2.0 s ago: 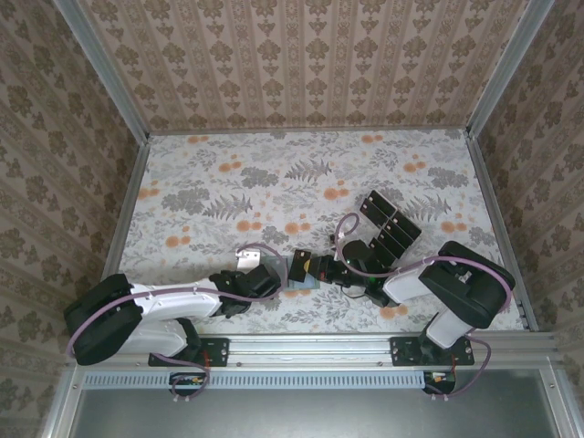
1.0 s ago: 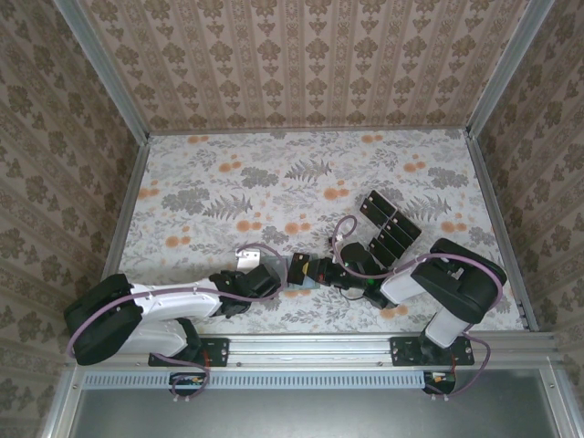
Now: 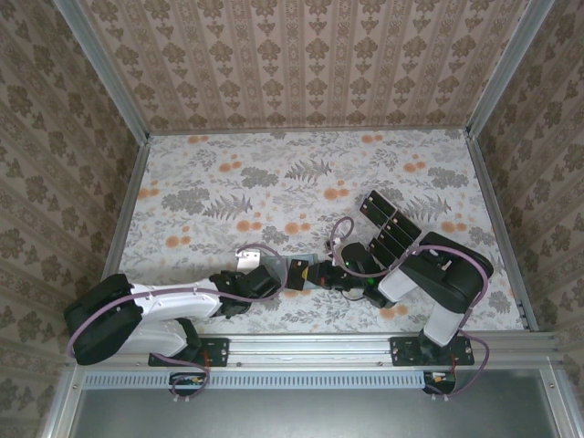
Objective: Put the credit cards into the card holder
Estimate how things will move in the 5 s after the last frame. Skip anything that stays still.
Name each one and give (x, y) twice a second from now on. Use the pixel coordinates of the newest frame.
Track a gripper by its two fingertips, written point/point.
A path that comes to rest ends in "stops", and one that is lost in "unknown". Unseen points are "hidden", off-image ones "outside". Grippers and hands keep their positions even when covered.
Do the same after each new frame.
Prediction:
robot's left gripper: (235, 275)/(267, 277) (235, 275)/(267, 277) (235, 275)/(267, 277) (235, 275)/(267, 277) (235, 275)/(267, 277) (235, 275)/(267, 277) (235, 275)/(267, 277) (235, 275)/(267, 277) (228, 270)/(260, 271) (225, 267)/(258, 268) (227, 272)/(259, 273)
robot's right gripper: (304, 274)/(304, 274) (301, 274)/(301, 274) (299, 273)/(299, 273) (299, 273)/(299, 273) (299, 273)/(299, 273) (297, 272)/(297, 272) (294, 272)/(294, 272) (291, 271)/(297, 273) (306, 270)/(314, 271) (300, 270)/(308, 271) (296, 271)/(302, 271)

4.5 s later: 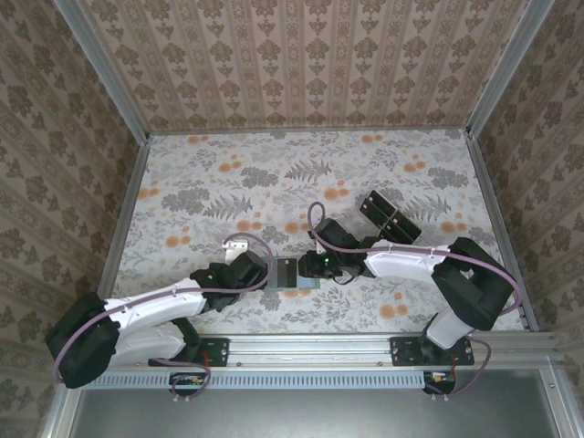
robot's right gripper: (300, 270)/(308, 270) (296, 271)/(302, 271) (292, 271)/(295, 271) (288, 271)/(289, 272) (281, 269)/(291, 270) (292, 270)/(294, 270) (290, 273)/(290, 273) (289, 276)/(289, 276) (288, 276)/(288, 276) (289, 259)/(303, 255) (293, 262)/(306, 256)

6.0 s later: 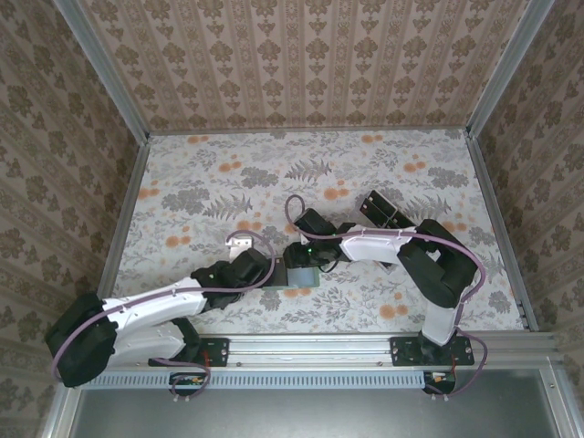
robot's left gripper: (235, 265)/(267, 264) (245, 269)/(277, 272) (254, 270)/(285, 274) (256, 270)/(287, 275) (253, 272)/(285, 276) (253, 272)/(284, 276) (253, 272)/(284, 275) (246, 268)/(278, 270) (222, 268)/(253, 267) (219, 273)/(251, 272) (228, 260)/(261, 260)
robot's right gripper: (288, 262)/(301, 261) (283, 258)/(295, 261) (282, 257)/(294, 261) (282, 256)/(294, 260) (292, 257)/(305, 261) (293, 259)/(306, 263) (287, 258)/(300, 262) (275, 257)/(287, 261) (261, 264)/(275, 266) (262, 250)/(275, 251) (353, 225)/(370, 223)

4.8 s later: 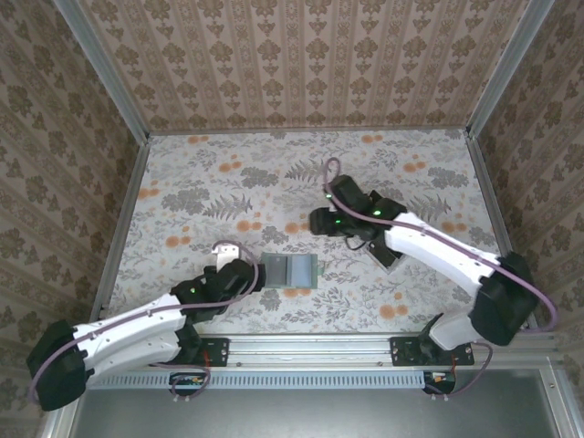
black credit card: (381, 253) (381, 253) (381, 253) (381, 253) (380, 253) (372, 248) (364, 243) (350, 238) (292, 262) (294, 272) (297, 272)
robot's left gripper: (224, 267)/(257, 266) (233, 254)/(265, 255) (234, 255)/(266, 256) (234, 255)/(267, 256) (235, 254)/(267, 255) (235, 255)/(268, 256) (236, 255)/(268, 256) (236, 255)/(268, 257) (232, 263)/(264, 265) (232, 264)/(264, 266) (237, 268)/(268, 272)
robot's right gripper: (314, 223)/(330, 222) (371, 233)/(388, 230) (374, 247)/(388, 243) (377, 250)/(388, 246) (379, 250)/(385, 248) (379, 250)/(383, 249) (374, 250)/(374, 250) (353, 234)/(353, 234) (295, 260)/(295, 260) (298, 270)/(298, 270) (301, 269)/(301, 269)

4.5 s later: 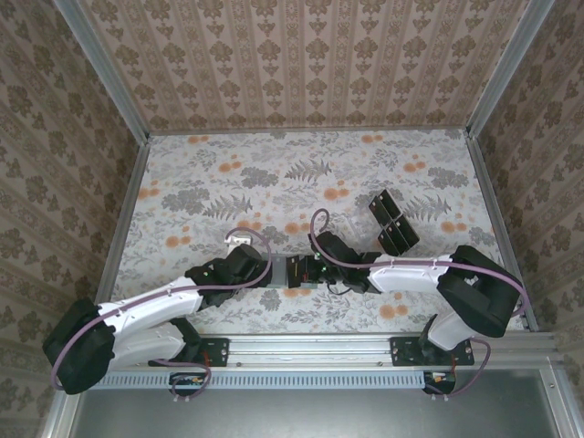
black credit card: (294, 272) (297, 272) (298, 270) (299, 267) (296, 259) (296, 257) (296, 258) (297, 259) (297, 258) stops
robot's right gripper: (298, 270)/(298, 270) (301, 269)/(301, 269) (303, 268)/(303, 268) (303, 266)/(303, 266) (300, 254)/(300, 254) stops

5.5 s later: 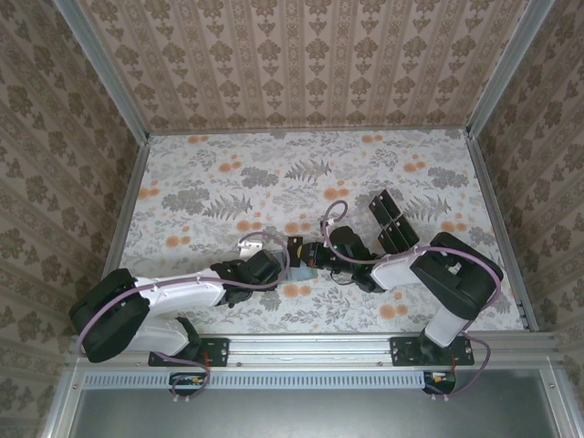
black credit card: (295, 252) (294, 249) (293, 250) (294, 250) (294, 250) (292, 251) (293, 255) (293, 261) (292, 263) stops
robot's right gripper: (299, 250)/(299, 250) (298, 248)/(298, 248) (297, 248)/(297, 248) (300, 249)/(300, 249) (299, 248)/(299, 248) (297, 248)/(297, 248) (299, 254)/(299, 254) (298, 259)/(298, 259) (297, 263)/(297, 263) stops

